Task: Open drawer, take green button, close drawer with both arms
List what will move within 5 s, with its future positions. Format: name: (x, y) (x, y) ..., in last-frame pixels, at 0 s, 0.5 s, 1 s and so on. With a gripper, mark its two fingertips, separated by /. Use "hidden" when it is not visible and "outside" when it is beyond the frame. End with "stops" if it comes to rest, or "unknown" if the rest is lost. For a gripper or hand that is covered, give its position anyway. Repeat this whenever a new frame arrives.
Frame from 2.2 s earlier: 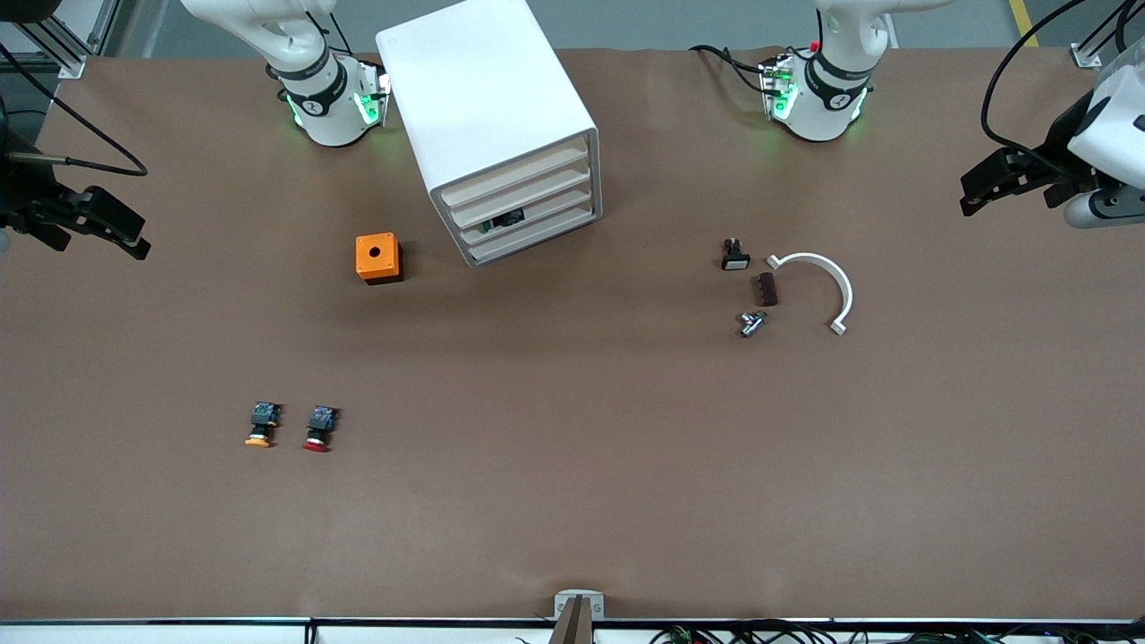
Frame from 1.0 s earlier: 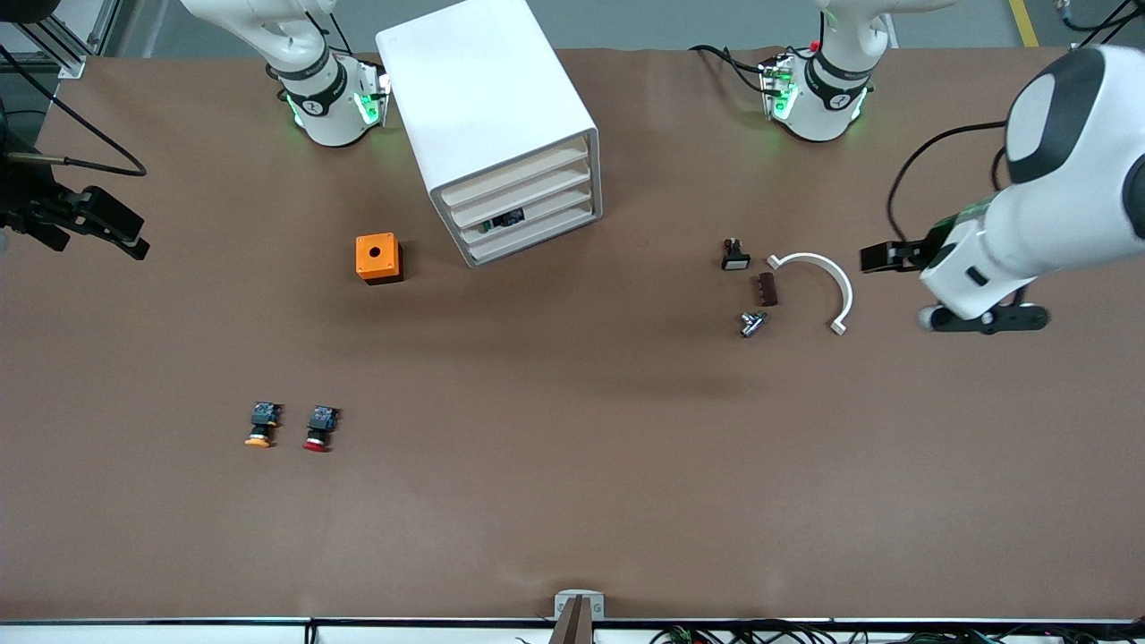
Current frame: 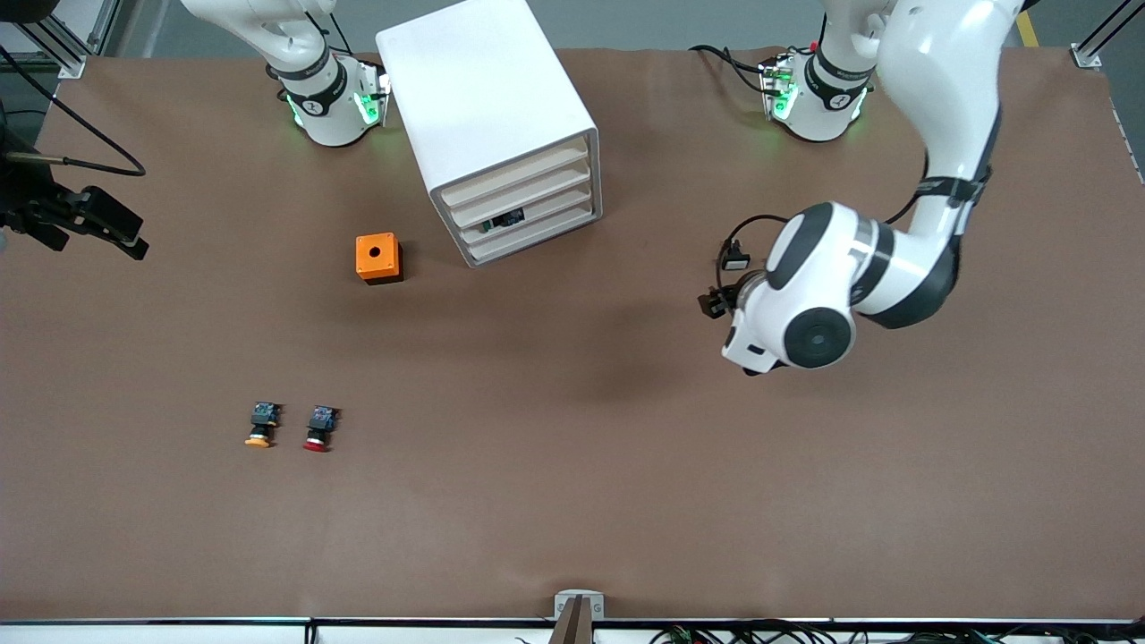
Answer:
green push button: (503, 220) (503, 220) (503, 220) (503, 220) (503, 220) (503, 220) (503, 220) (519, 256) (528, 279) stops
white drawer: (510, 182) (510, 182) (510, 182) (510, 182) (510, 182) (510, 182) (510, 182) (526, 219) (535, 240) stops
robot's left gripper: (713, 291)/(763, 270) (650, 300)/(686, 267) (596, 278)/(611, 236) (574, 259)/(573, 217) (567, 234)/(563, 199) (556, 219)/(554, 200) (552, 207)/(551, 202) (570, 248)/(569, 243) (578, 275)/(577, 268) (616, 302)/(612, 266) (710, 324)/(705, 277)
robot's right gripper: (67, 245)/(141, 253) (65, 244)/(139, 253) (65, 244)/(139, 253) (66, 244)/(139, 252) (67, 242)/(141, 250) (68, 241)/(141, 250) (71, 240)/(143, 251) (137, 243)/(202, 262) (279, 254)/(332, 284) (416, 275)/(451, 318) (483, 263)/(511, 305)

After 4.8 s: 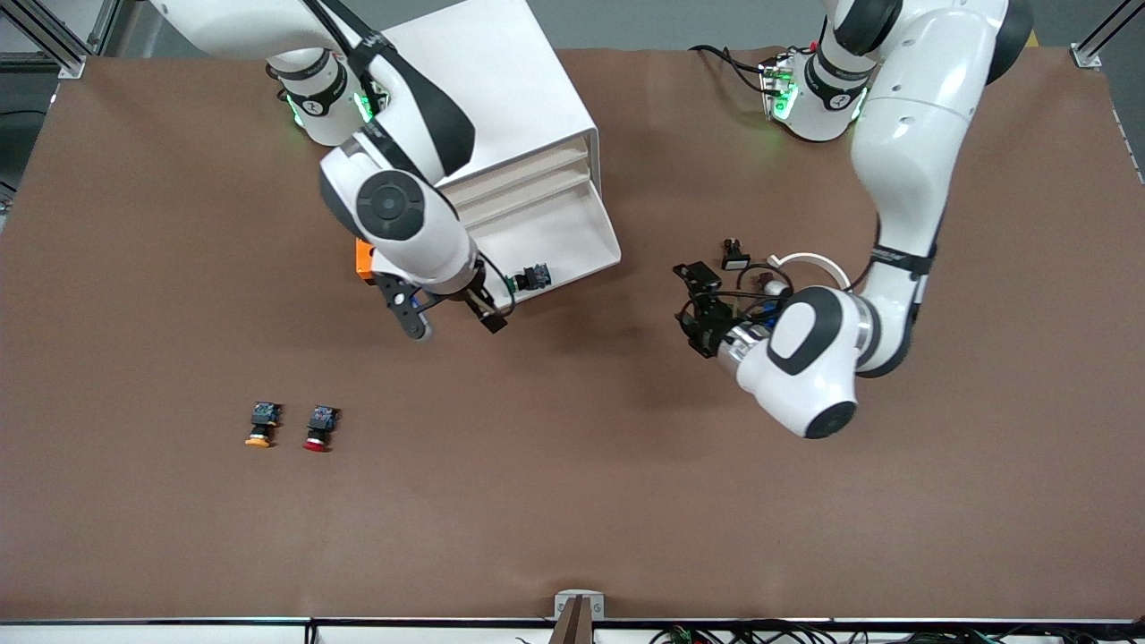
green push button: (528, 279) (528, 279) (528, 279) (528, 279) (524, 282) (501, 300) (416, 365) (364, 414) (360, 431) (359, 439) (363, 442)
white drawer: (535, 240) (535, 240) (535, 240) (535, 240) (535, 240) (535, 239) (524, 214) (511, 185) stops
robot's left gripper: (679, 310)/(676, 267) (729, 330)/(735, 276) (691, 336)/(711, 285) (631, 329)/(661, 288) (596, 317)/(637, 291) (572, 296)/(617, 284) (547, 266)/(591, 258) (533, 233)/(577, 225) (531, 229)/(574, 219) (576, 295)/(620, 272) (692, 313)/(743, 286)
robot's right gripper: (465, 275)/(494, 318) (498, 257)/(522, 297) (510, 259)/(530, 298) (522, 262)/(537, 290) (529, 267)/(539, 285) (495, 282)/(512, 298) (406, 346)/(429, 355) (348, 402)/(371, 405) (344, 423)/(366, 424) (337, 436)/(367, 439) (285, 441)/(338, 444)

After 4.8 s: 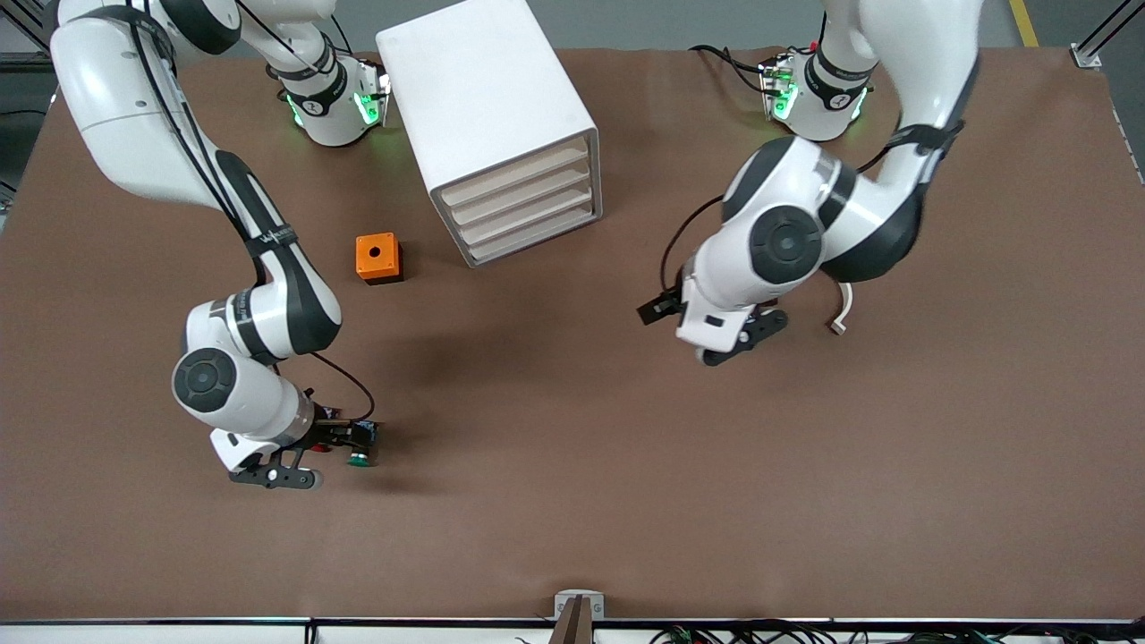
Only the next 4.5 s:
robot's left gripper: (653, 311)/(702, 285) (768, 304)/(826, 279) (908, 277)/(976, 258) (941, 245)/(1015, 230) (989, 219)/(1069, 208) (986, 207)/(1067, 197) (971, 206)/(1052, 198) (958, 202)/(1036, 195) (956, 183)/(1033, 176) (957, 181)/(1035, 173)
robot's right gripper: (308, 439)/(358, 443) (195, 422)/(255, 427) (115, 341)/(182, 348) (69, 273)/(141, 280) (67, 270)/(138, 276) (67, 269)/(139, 275) (63, 266)/(135, 273) (44, 263)/(116, 272) (47, 263)/(119, 272) (54, 264)/(126, 272)

